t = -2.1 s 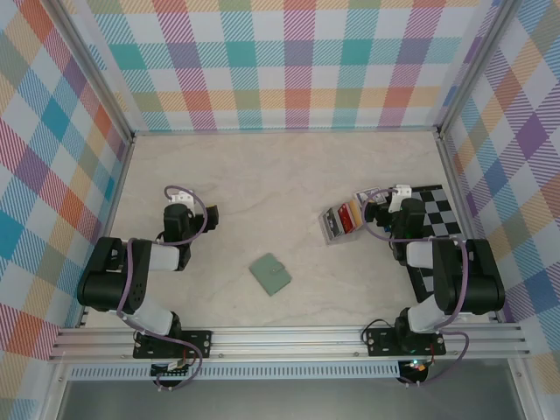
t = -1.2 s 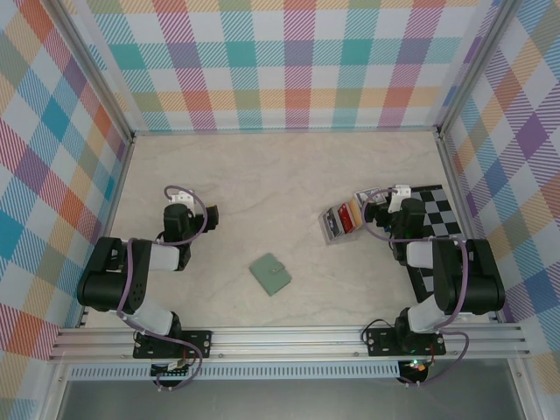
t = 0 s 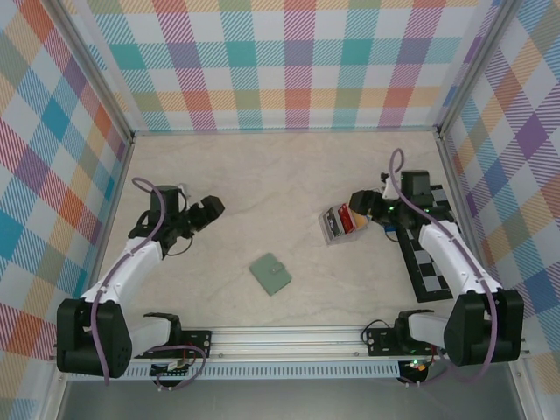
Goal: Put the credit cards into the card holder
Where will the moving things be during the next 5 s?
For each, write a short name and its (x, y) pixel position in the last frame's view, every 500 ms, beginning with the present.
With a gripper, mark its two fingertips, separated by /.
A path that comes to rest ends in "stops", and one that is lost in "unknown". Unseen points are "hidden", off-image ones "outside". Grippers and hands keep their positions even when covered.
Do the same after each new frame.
green card holder wallet: (270, 274) (270, 274) (270, 274) (275, 275) (281, 277) (287, 278) stops
robot's left gripper: (203, 221)/(222, 207) (232, 264)/(250, 252) (220, 266)/(239, 253) (219, 272)/(237, 259) (238, 274)/(253, 264) (256, 273)/(271, 265) (261, 275)/(275, 268) (264, 274)/(275, 268) (270, 273)/(280, 267) (275, 271)/(282, 267) (277, 267)/(279, 266)
robot's right gripper: (349, 203)/(363, 210) (292, 251)/(300, 251) (259, 256)/(265, 255) (260, 267)/(265, 267) (273, 271)/(276, 272) (291, 271)/(295, 272) (299, 277)/(303, 278) stops

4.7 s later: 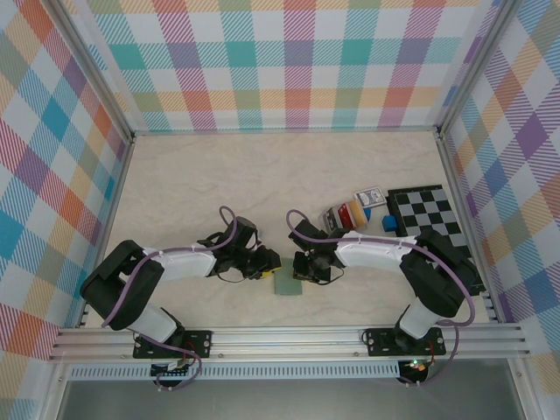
robot's left gripper: (276, 270)/(282, 267) (278, 266)/(279, 266) (277, 266)/(278, 265) (277, 267)/(277, 267) (276, 268)/(276, 268) (275, 270)/(275, 270) (275, 269)/(275, 269) (275, 269)/(275, 269) (275, 266)/(278, 265) (269, 243)/(284, 238) (283, 233)/(298, 227)
robot's right gripper: (298, 278)/(302, 278) (287, 269)/(293, 269) (285, 275)/(296, 275) (296, 271)/(297, 271) (312, 271)/(313, 272) (320, 276)/(326, 276) (302, 263)/(308, 263) (302, 274)/(306, 274) (307, 274)/(312, 275) (331, 225)/(341, 227) (333, 220)/(342, 219)

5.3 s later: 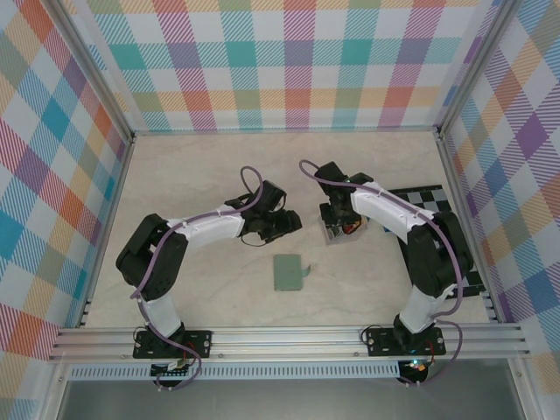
black VIP credit card: (332, 223) (334, 223) (336, 223) (338, 222) (336, 219) (329, 214) (323, 208) (310, 200) (307, 198) (308, 209) (311, 232)
robot's left gripper: (282, 234)/(297, 227) (281, 234)/(296, 227) (281, 233)/(296, 226) (281, 232)/(296, 225) (281, 234)/(295, 227) (281, 232)/(295, 225) (285, 211)/(296, 199) (302, 200)/(305, 195) (303, 196)/(303, 196) (274, 221)/(287, 210) (246, 255)/(266, 245)
robot's right gripper: (332, 222)/(341, 220) (332, 222)/(341, 218) (336, 219)/(343, 216) (338, 217)/(342, 215) (338, 212)/(340, 212) (336, 211)/(336, 211) (334, 206)/(334, 206) (318, 199)/(318, 199) (312, 198)/(315, 202) (310, 216)/(310, 216) (307, 261)/(307, 261)

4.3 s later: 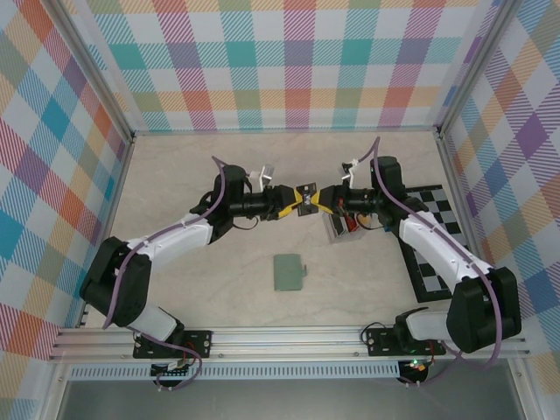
green card holder wallet: (288, 272) (288, 272) (287, 272) (287, 272) (286, 272) (285, 270) (283, 270) (277, 269) (291, 266) (296, 263) (297, 263)
black VIP credit card: (307, 199) (310, 223) (313, 246) (316, 269) (315, 269) (315, 269) (317, 268) (317, 266) (318, 254) stops
robot's left gripper: (297, 204)/(301, 199) (248, 251)/(267, 240) (254, 258)/(278, 253) (271, 261)/(302, 265) (269, 263)/(297, 268) (273, 259)/(294, 263) (258, 260)/(273, 262) (255, 261)/(256, 261) (268, 263)/(269, 263) (273, 260)/(274, 260) (273, 262)/(273, 262)
robot's right gripper: (313, 200)/(313, 201) (294, 256)/(294, 256) (319, 268)/(320, 268) (319, 270)/(320, 270) (319, 269)/(320, 269) (320, 269)/(321, 270) (322, 269)/(323, 269) (322, 267)/(323, 267) (321, 252)/(322, 253) (321, 255)/(322, 256) (322, 258)/(322, 258)

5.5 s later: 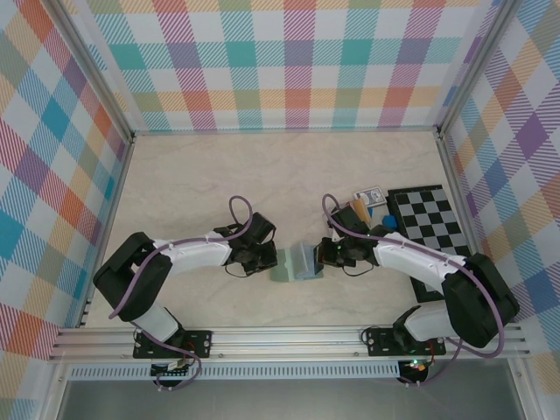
black VIP credit card: (318, 259) (310, 256) (298, 259) (298, 257) (312, 256) (319, 258) (310, 257) (297, 254) stops
robot's right gripper: (320, 259)/(320, 259) (310, 259)/(311, 259) (299, 261)/(300, 262) (297, 260)/(298, 260) (318, 254)/(319, 254) (322, 258)/(323, 258) (312, 257)/(313, 257) (298, 255)/(299, 255) (293, 256)/(294, 256) (298, 257)/(300, 258) (299, 255)/(300, 256)

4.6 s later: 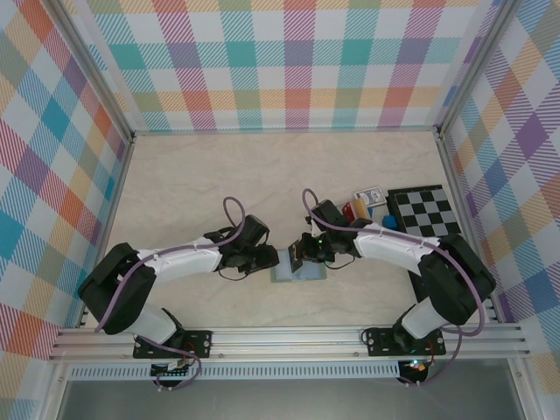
black VIP credit card: (296, 256) (298, 252) (301, 248) (300, 259) (301, 262) (296, 264) (293, 264) (289, 264) stops
robot's left gripper: (262, 265)/(274, 261) (268, 266)/(278, 263) (272, 265)/(277, 264) (272, 265)/(276, 264) (273, 265)/(276, 264) (273, 265)/(276, 265) (273, 265)/(276, 265) (273, 266)/(276, 265) (273, 265)/(275, 265) (272, 265)/(276, 264) (268, 246)/(286, 243)
robot's right gripper: (297, 256)/(299, 257) (300, 255)/(302, 256) (312, 248)/(314, 248) (305, 261)/(306, 262) (307, 263)/(308, 263) (304, 263)/(305, 264) (297, 263)/(302, 265) (293, 263)/(295, 264) (299, 261)/(304, 262) (313, 261)/(320, 261) (349, 216)/(361, 217)

